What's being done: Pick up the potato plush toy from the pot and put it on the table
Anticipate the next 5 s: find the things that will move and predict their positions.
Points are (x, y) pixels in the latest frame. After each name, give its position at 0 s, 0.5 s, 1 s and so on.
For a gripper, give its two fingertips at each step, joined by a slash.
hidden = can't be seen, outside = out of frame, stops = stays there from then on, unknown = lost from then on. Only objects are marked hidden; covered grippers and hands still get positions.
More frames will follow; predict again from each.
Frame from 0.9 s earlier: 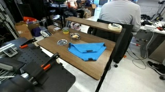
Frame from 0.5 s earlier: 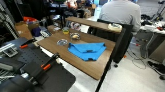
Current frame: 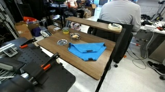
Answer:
gripper: outside outside (67, 12)/(65, 10) (74, 23)/(73, 20) (78, 30)/(77, 26) (76, 34)/(75, 30) (75, 37)/(74, 33) (75, 37)/(75, 35) (76, 36)/(76, 36) (77, 38)/(76, 36) (77, 38)/(77, 37)

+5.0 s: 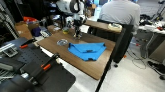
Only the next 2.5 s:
potato plush toy: (78, 36) (72, 35) (66, 34) (61, 36) (59, 36) (59, 36)
gripper: (77, 38)/(77, 37) (77, 34)/(77, 33) (67, 35)/(67, 34) (61, 37)/(61, 37) (60, 37)/(59, 36) (62, 31)/(60, 28)

